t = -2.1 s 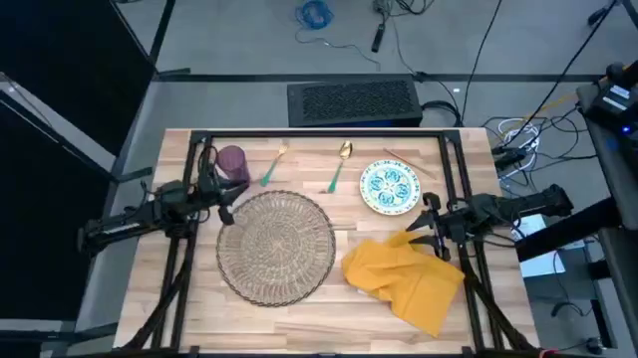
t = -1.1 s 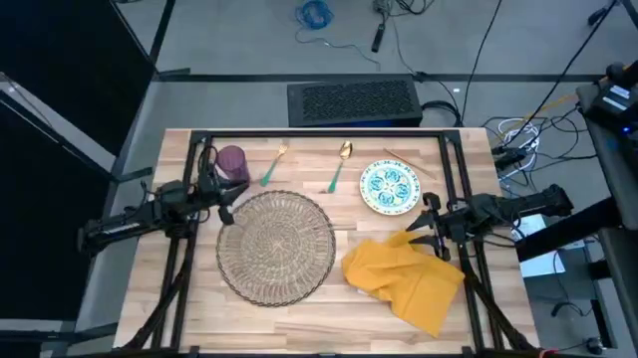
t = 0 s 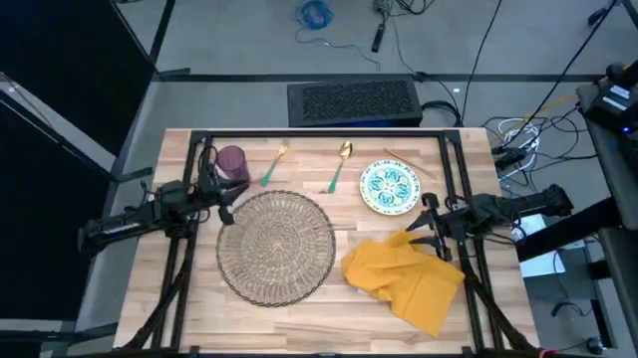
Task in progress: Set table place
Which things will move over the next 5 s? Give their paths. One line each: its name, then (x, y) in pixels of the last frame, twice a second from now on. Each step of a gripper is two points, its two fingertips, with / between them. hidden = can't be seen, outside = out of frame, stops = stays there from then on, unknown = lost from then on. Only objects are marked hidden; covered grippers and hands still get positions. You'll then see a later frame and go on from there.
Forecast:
round woven placemat: (276, 249) (276, 249) (276, 249) (276, 249) (276, 249) (276, 249) (278, 249) (279, 251) (281, 252) (296, 264) (306, 277)
left gripper: (247, 180)/(248, 185) (240, 170)/(242, 177) (229, 155)/(231, 160) (227, 144)/(230, 149) (237, 142)/(240, 147) (236, 144)/(239, 149) stops
right gripper: (406, 231)/(409, 242) (410, 225)/(416, 236) (425, 176)/(423, 188) (405, 160)/(400, 170) (366, 161)/(361, 171) (322, 187)/(318, 197) (316, 202)/(313, 210) (321, 211)/(318, 218) (325, 221)/(323, 226) (339, 237)/(338, 241) (349, 255)/(349, 259)

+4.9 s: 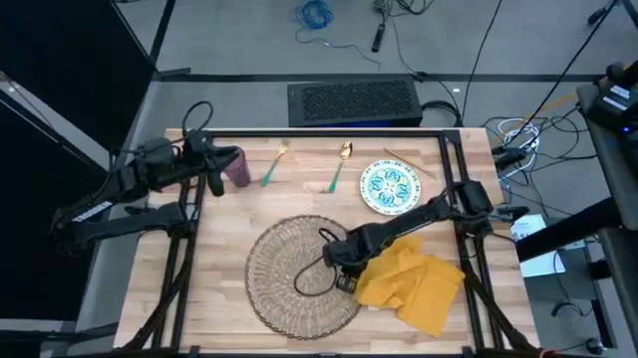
left gripper: (237, 147)/(240, 153) (237, 149)/(240, 155) (237, 150)/(240, 156) (237, 153)/(240, 159) (237, 145)/(240, 150) (252, 140)/(256, 145) (255, 141)/(259, 146) (256, 143)/(260, 147) (259, 147)/(263, 151) (268, 159)/(271, 164) (271, 161)/(274, 166)
right gripper: (347, 254)/(347, 258) (357, 259)/(358, 263) (353, 240)/(356, 249) (372, 192)/(371, 202) (412, 158)/(405, 166) (418, 165)/(413, 174) (422, 168)/(416, 177) (420, 173)/(413, 180) (419, 175)/(413, 181) stops

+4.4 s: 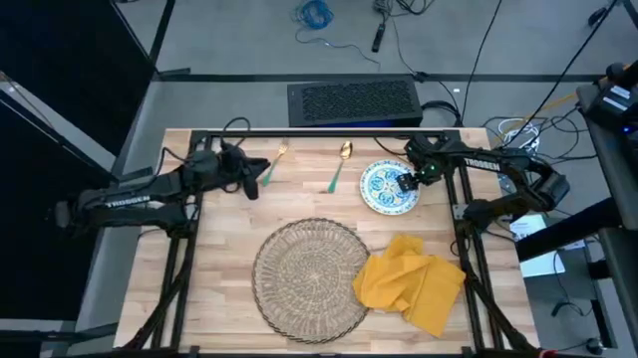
blue patterned plate: (390, 187) (388, 189) (386, 192) (387, 193) (385, 196) stops
left gripper: (267, 159)/(270, 164) (270, 160)/(273, 165) (273, 162)/(276, 167) (274, 162)/(277, 167) (274, 162)/(277, 167) (274, 162)/(277, 167) (284, 165)/(287, 170) (318, 181)/(320, 184) (353, 196)/(354, 199) (361, 202)/(362, 204) (360, 207)/(361, 210)
right gripper: (419, 176)/(412, 182) (416, 177)/(410, 182) (413, 178)/(408, 182) (412, 180)/(408, 184) (411, 180)/(406, 184) (411, 179)/(403, 185) (411, 172)/(402, 179) (420, 167)/(411, 175) (429, 162)/(420, 170) (422, 168)/(413, 176) (415, 171)/(406, 178)

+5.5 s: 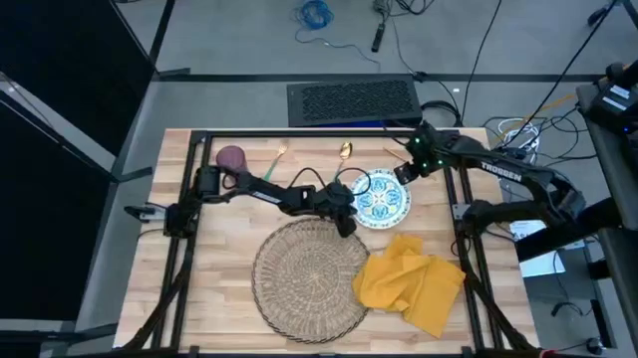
blue patterned plate: (380, 199) (379, 197) (377, 198) (375, 199) (381, 198) (384, 185) (369, 206) (349, 230) (318, 263) (314, 283) (316, 283)
left gripper: (357, 210)/(357, 213) (357, 211)/(357, 214) (357, 212)/(357, 215) (357, 213)/(357, 216) (372, 192)/(372, 194) (352, 172)/(352, 175) (316, 173)/(316, 176) (286, 175)/(286, 177) (280, 178)/(280, 181) stops
right gripper: (412, 176)/(403, 183) (409, 178)/(400, 184) (405, 180)/(398, 184) (401, 181)/(397, 185) (401, 181)/(398, 184) (402, 170)/(400, 173) (387, 190)/(386, 193) (367, 214)/(367, 217) (333, 245)/(334, 248) (327, 265)/(329, 268) (330, 266)/(331, 269)

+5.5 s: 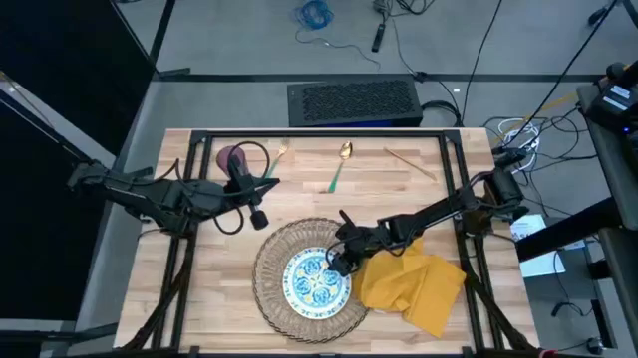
yellow cloth napkin: (411, 283) (411, 283) (411, 283) (411, 283) (411, 283) (411, 283) (411, 283) (411, 283) (404, 258) (397, 232) (398, 231)
left gripper: (280, 179)/(280, 181) (280, 179)/(280, 181) (280, 179)/(280, 181) (287, 190)/(287, 192) (295, 201)/(295, 204) stops
right gripper: (332, 266)/(334, 270) (331, 260)/(337, 266) (331, 250)/(338, 257) (366, 248)/(373, 255) (402, 246)/(408, 254) (408, 254)/(414, 261) (407, 264)/(413, 270) (406, 273)/(412, 279) (397, 250)/(401, 254) (386, 221)/(389, 225) (379, 211)/(384, 221)

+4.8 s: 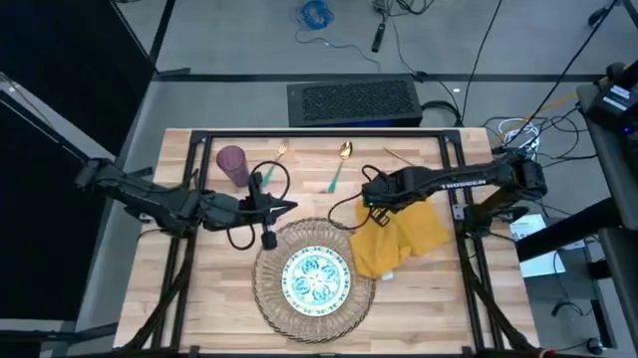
right gripper: (381, 210)/(386, 219) (377, 214)/(382, 224) (373, 221)/(379, 230) (377, 226)/(381, 233) (381, 227)/(384, 231) (382, 216)/(386, 223) (396, 224)/(401, 233) (402, 234)/(407, 240) (400, 221)/(405, 229) (414, 247)/(419, 254) (418, 257)/(423, 263)

